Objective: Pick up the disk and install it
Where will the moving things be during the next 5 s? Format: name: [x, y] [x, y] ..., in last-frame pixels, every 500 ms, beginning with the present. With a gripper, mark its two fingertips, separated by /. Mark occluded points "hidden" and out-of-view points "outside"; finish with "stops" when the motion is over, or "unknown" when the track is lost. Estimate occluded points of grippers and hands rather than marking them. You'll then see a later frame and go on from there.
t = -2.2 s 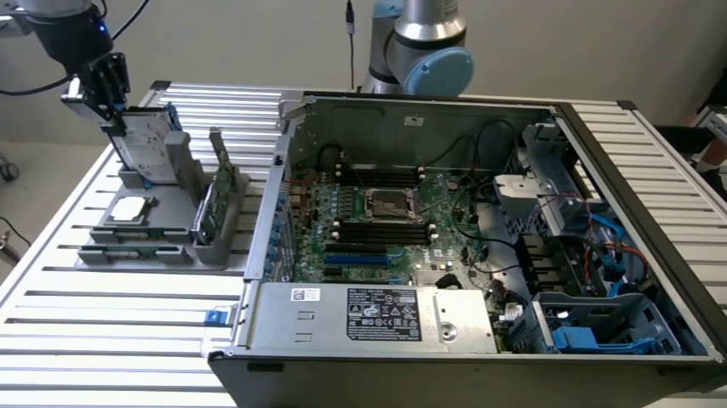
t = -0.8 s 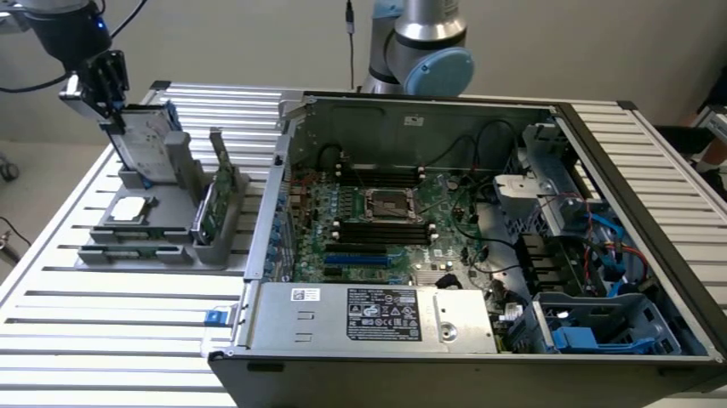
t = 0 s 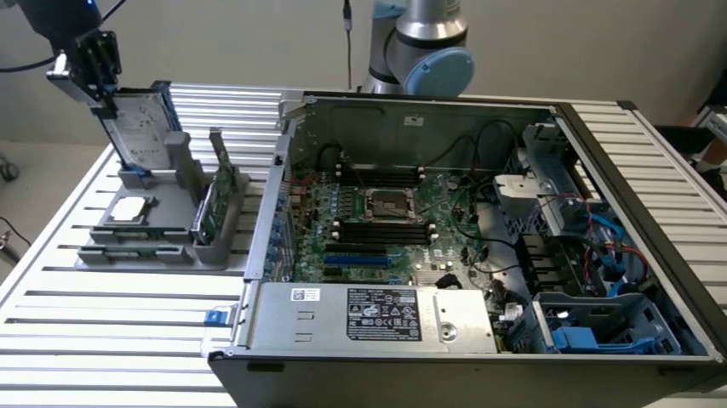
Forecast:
hard disk in blue caddy: [143, 131] [137, 118] [131, 105] [128, 90] [126, 76] [124, 61] [125, 48] [138, 39] [150, 29] [165, 29] [181, 28]
gripper: [119, 112]/[114, 121] [113, 99]/[107, 108] [107, 85]/[101, 94] [100, 71]/[94, 80] [94, 55]/[87, 64] [93, 39]/[86, 47] [93, 22]/[86, 30] [102, 7]/[95, 15] [117, 1]/[111, 9] outside/[128, 8] outside/[146, 7]

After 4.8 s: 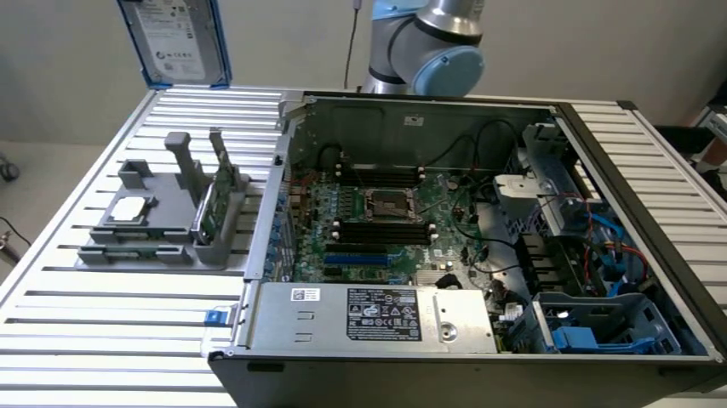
hard disk in blue caddy: [175, 28] [191, 28] [208, 26] [224, 25] [242, 23] [259, 21] [276, 19] [291, 19] [306, 21] [320, 24] [334, 26]
gripper: outside/[139, 8] outside/[156, 6] outside/[173, 3] outside outside outside outside outside outside outside outside

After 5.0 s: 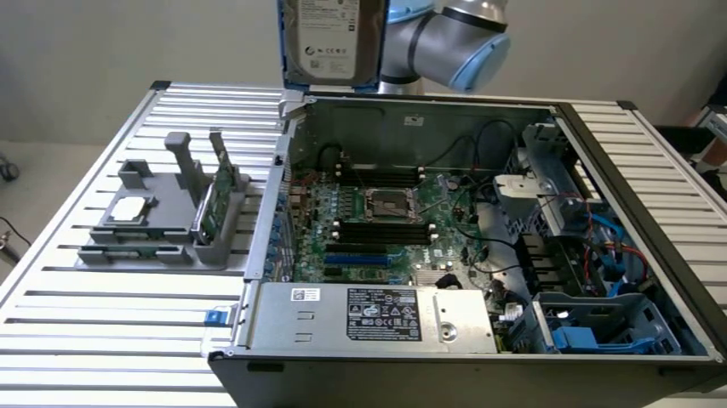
hard disk in blue caddy: [334, 26] [353, 30] [373, 34] [392, 38] [410, 43] [427, 48] [443, 53] [458, 59] [473, 64] [488, 69] [512, 75]
gripper: outside outside/[327, 1] outside/[349, 5] outside/[371, 10] [388, 5]/[392, 15] [404, 10]/[408, 21] [419, 15]/[424, 27] [433, 21]/[439, 33] [444, 27]/[451, 40] [461, 34]/[469, 47] [484, 41]/[493, 55]

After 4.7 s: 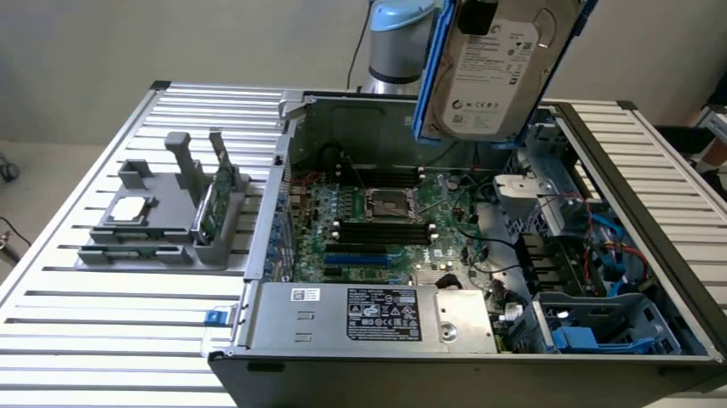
hard disk in blue caddy: [496, 73] [523, 77] [550, 82] [575, 88] [593, 96] [612, 104] [627, 116] [640, 130] [652, 144] [665, 158] [675, 177]
gripper: [469, 37]/[477, 50] [494, 43]/[503, 57] [521, 49]/[532, 64] [547, 56]/[559, 72] [564, 64]/[578, 81] [582, 73]/[596, 90] [605, 83]/[621, 102] [626, 96]/[645, 116] [637, 110]/[657, 130] [645, 126]/[666, 148] [654, 146]/[675, 170]

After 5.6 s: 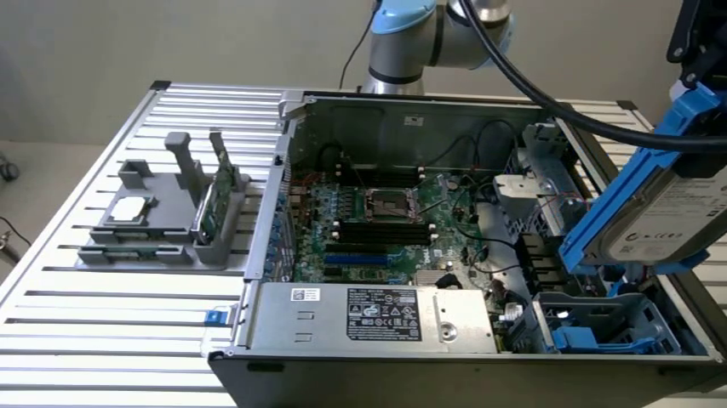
hard disk in blue caddy: [678, 198] [672, 208] [666, 217] [662, 228] [656, 238] [650, 247] [644, 253] [639, 259] [635, 265] [632, 267] [630, 270]
gripper: [657, 169]/[678, 193] [652, 180]/[672, 205] [647, 188]/[665, 213] [647, 197]/[664, 222] [646, 209]/[663, 234] [641, 216]/[657, 241] [633, 223]/[649, 248] [627, 229]/[642, 254] [625, 232]/[640, 256] [623, 235]/[637, 259] [621, 237]/[635, 262]

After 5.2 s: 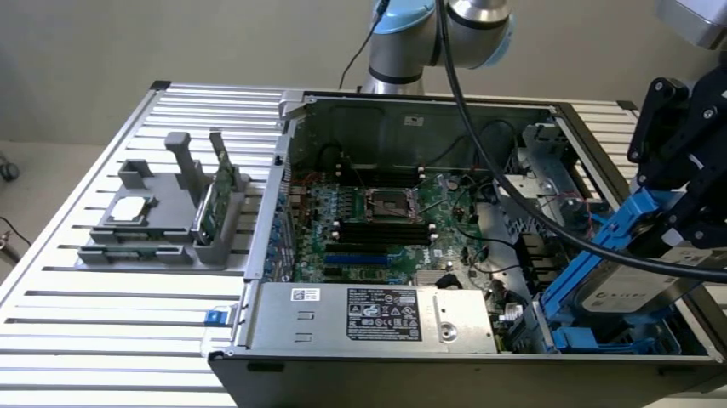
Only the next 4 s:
hard disk in blue caddy: [629, 271] [626, 275] [623, 279] [620, 283] [616, 288] [611, 294] [605, 300] [600, 305] [598, 309]
gripper: [620, 238]/[634, 262] [618, 240]/[632, 265] [615, 244]/[628, 268] [610, 249]/[623, 272] [604, 254]/[617, 278] [598, 260]/[610, 283] [589, 265]/[600, 288] [582, 269]/[592, 292] [579, 271]/[589, 294]

